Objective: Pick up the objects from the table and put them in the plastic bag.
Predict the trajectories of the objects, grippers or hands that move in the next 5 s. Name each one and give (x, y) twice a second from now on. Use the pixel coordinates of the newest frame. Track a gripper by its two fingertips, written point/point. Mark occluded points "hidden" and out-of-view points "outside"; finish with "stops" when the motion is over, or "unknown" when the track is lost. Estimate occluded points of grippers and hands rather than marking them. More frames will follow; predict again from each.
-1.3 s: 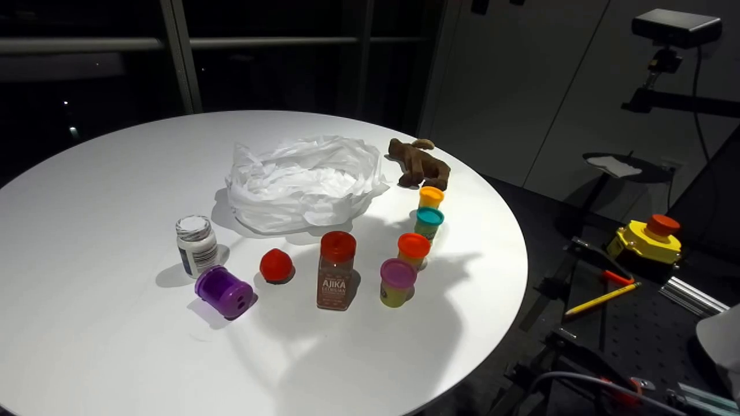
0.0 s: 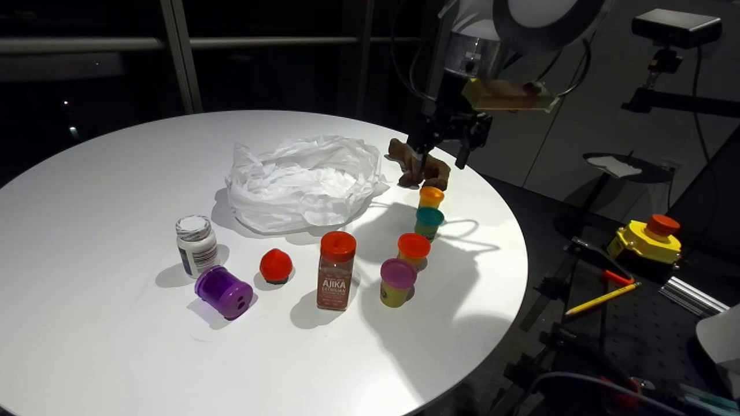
play-doh tub with yellow-orange lid: (430, 199) (432, 197) (433, 195) (430, 181) (395, 126) (355, 128) (346, 161) (351, 168) stops
gripper: (457, 167)/(420, 171) (451, 191)/(415, 197) (446, 199)/(418, 203) (443, 185)/(423, 188) (410, 106)/(386, 106) (358, 128)/(336, 131) (357, 157)/(337, 162) (367, 147)/(336, 154) (392, 116)/(354, 122) (442, 142)/(402, 146) (452, 176)/(413, 183)

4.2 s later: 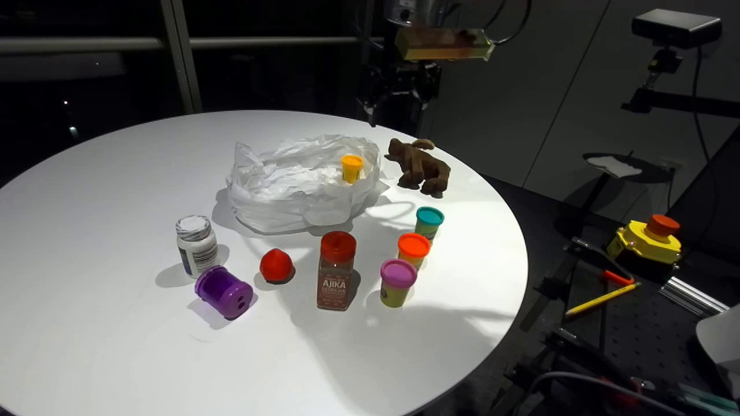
play-doh tub with teal lid: (428, 223) (428, 223) (428, 223) (428, 223) (428, 222) (423, 207) (400, 150) (373, 142) (350, 173) (343, 182) (346, 179)
gripper: (413, 120)/(374, 125) (454, 160)/(413, 165) (453, 181)/(415, 190) (454, 199)/(417, 211) (449, 220)/(415, 233) (436, 216)/(417, 222) (422, 146)/(401, 149) (378, 139)/(356, 142) (367, 182)/(346, 186) (346, 184)/(325, 186) (365, 172)/(337, 174)

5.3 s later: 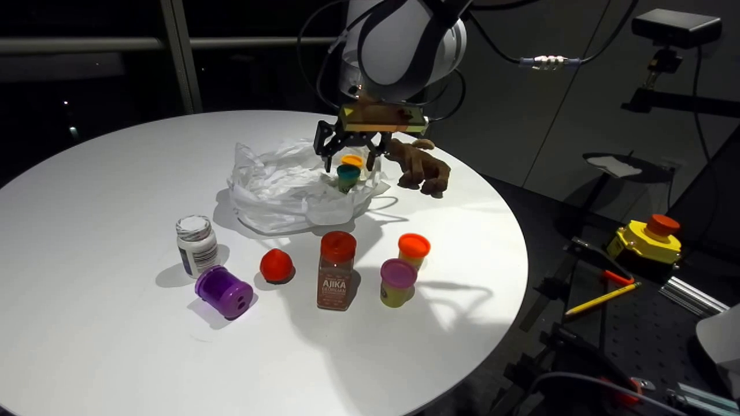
play-doh tub with red lid: (413, 252) (413, 252) (413, 252) (413, 252) (413, 252) (413, 252) (409, 242) (398, 215) (356, 149) (331, 159) (326, 177)
gripper: (367, 168)/(329, 170) (377, 143)/(334, 145) (428, 164)/(382, 170) (444, 204)/(396, 208) (440, 229)/(392, 232) (437, 250)/(388, 253) (427, 257)/(394, 258) (410, 220)/(385, 220) (366, 150)/(339, 148) (343, 166)/(318, 165) (350, 198)/(327, 200)

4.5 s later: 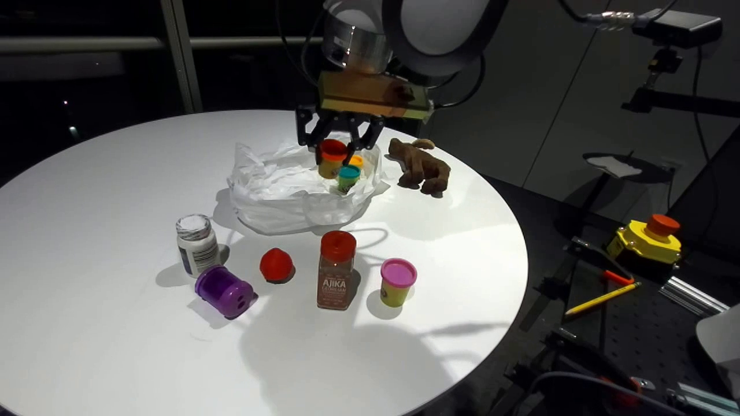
play-doh tub with red lid: (332, 158) (327, 176) (321, 193) stops
play-doh tub with purple lid: (397, 282) (397, 282) (397, 282) (397, 282) (397, 282) (397, 282) (397, 282) (397, 282) (398, 281) (398, 270) (346, 199)
gripper: (343, 164)/(318, 163) (349, 197)/(326, 198) (339, 187)/(308, 185) (352, 148)/(306, 145) (406, 165)/(360, 180) (451, 235)/(424, 278) (433, 252)/(414, 301) (418, 259)/(397, 304) (407, 255)/(386, 292) (401, 257)/(388, 278) (350, 180)/(329, 196)

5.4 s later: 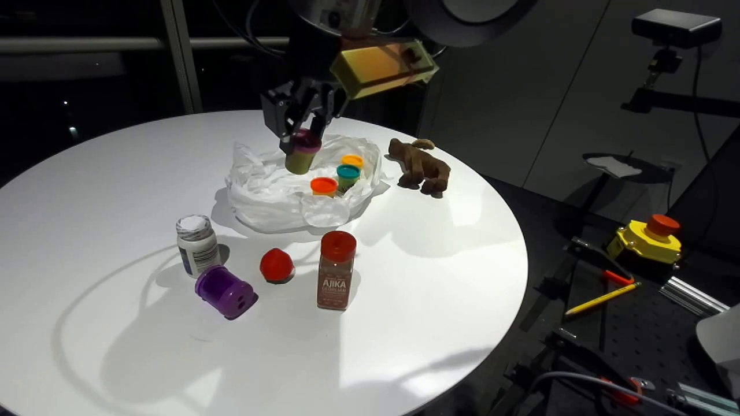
play-doh tub with purple lid: (302, 151) (290, 176) (296, 197) stops
spice jar with red cap: (335, 270) (335, 270) (335, 270) (335, 270) (335, 270) (335, 270) (336, 270) (337, 269) (334, 254) (318, 202) (303, 150)
gripper: (312, 140)/(287, 150) (298, 165)/(274, 175) (305, 191)/(283, 202) (306, 184)/(271, 201) (308, 150)/(262, 165) (349, 179)/(306, 213) (366, 222)/(337, 268) (356, 218)/(332, 261) (350, 235)/(336, 264) (343, 236)/(333, 256) (315, 156)/(298, 168)

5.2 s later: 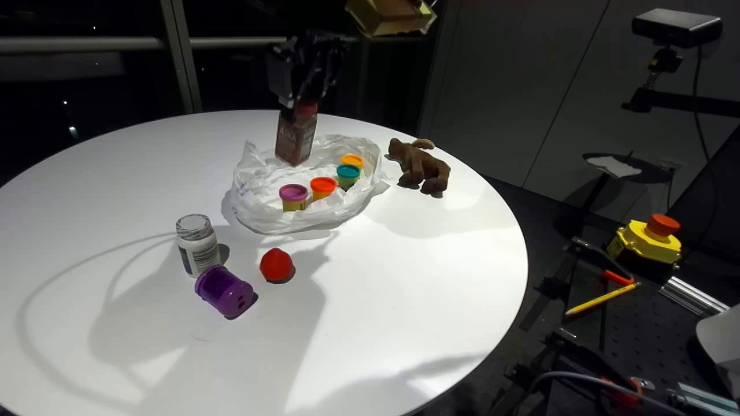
spice jar with red cap: (297, 129) (305, 85) (317, 116) (318, 132) (314, 141) (310, 149) (306, 156) stops
gripper: (309, 112)/(289, 121) (317, 69)/(296, 73) (327, 103)/(308, 107) (327, 117)/(309, 123) (321, 146)/(303, 153) (317, 140)/(296, 146) (317, 90)/(278, 97) (300, 106)/(251, 118) (255, 150)/(192, 168) (238, 174)/(170, 193) (233, 222)/(166, 251)

